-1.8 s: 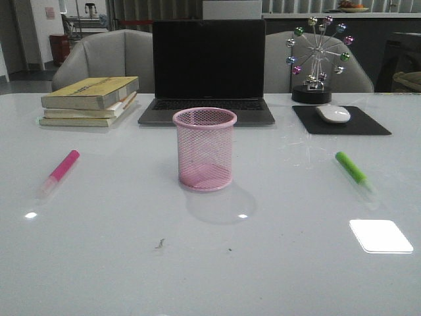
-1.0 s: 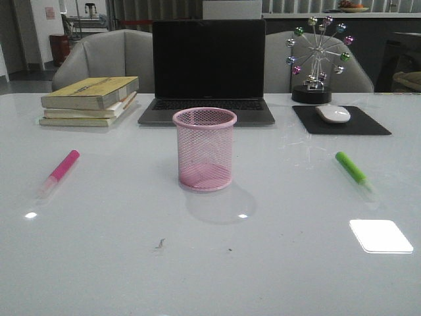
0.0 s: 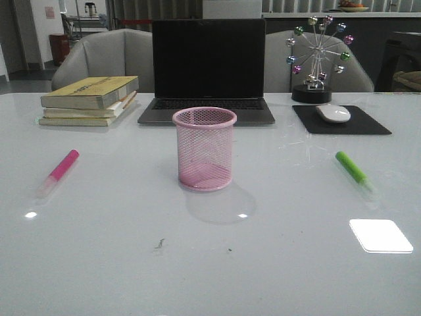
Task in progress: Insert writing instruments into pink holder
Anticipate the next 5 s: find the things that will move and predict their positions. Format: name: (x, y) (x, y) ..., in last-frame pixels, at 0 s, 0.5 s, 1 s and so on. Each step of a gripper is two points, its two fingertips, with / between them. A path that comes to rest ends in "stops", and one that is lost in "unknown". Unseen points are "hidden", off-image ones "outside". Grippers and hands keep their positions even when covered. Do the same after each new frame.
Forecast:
robot's right gripper: outside outside outside outside outside outside (378, 80)/(416, 83) (345, 114)/(376, 115) (338, 138)/(367, 138) (339, 166)/(368, 166) (346, 176)/(364, 175)

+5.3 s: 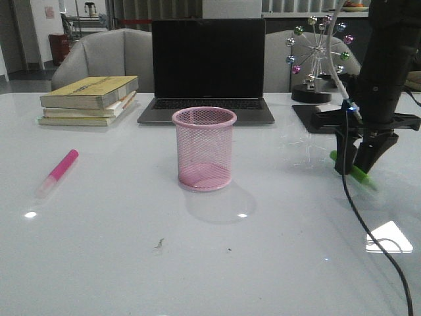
green highlighter pen: (355, 171) (311, 67) (267, 42) (223, 65) (198, 93) (201, 129) (204, 138) stops
robot's left gripper: outside outside outside outside outside outside outside outside outside outside (42, 83)/(72, 79)
robot's right gripper: (341, 173)/(358, 173) (299, 57)/(315, 59) (231, 39)/(248, 38) (189, 47)/(207, 45) (189, 93)/(205, 89) (187, 96)/(208, 92) (203, 22)/(230, 21) outside outside outside outside

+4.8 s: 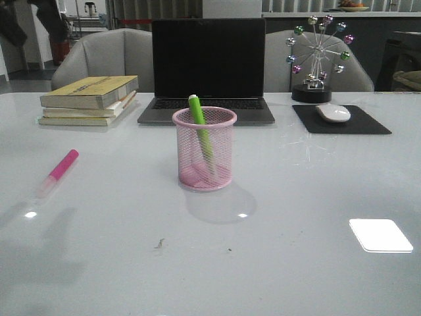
pink highlighter pen: (58, 174) (58, 174) (58, 174) (58, 174) (58, 174) (64, 155) (74, 125) (93, 76) (175, 11) (217, 3) (216, 39)
robot's left gripper: (28, 45)/(60, 41) (47, 111)/(76, 108) (55, 141)/(83, 139) (54, 156)/(81, 156) (53, 165)/(81, 165) (58, 165)/(75, 165) (61, 167)/(73, 167) (104, 57)/(116, 56) outside outside (214, 12)/(228, 8)

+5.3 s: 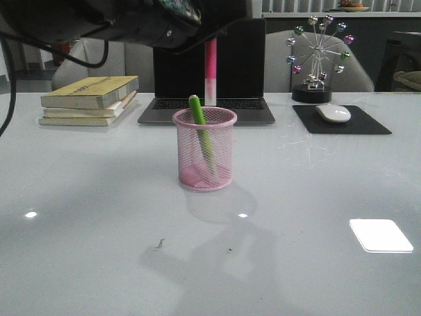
pink highlighter pen: (210, 65) (208, 83) (204, 124) (206, 133) stops
robot's left gripper: (209, 36)/(223, 33) (207, 57)/(221, 55) (203, 64)/(228, 60) outside outside outside outside stops

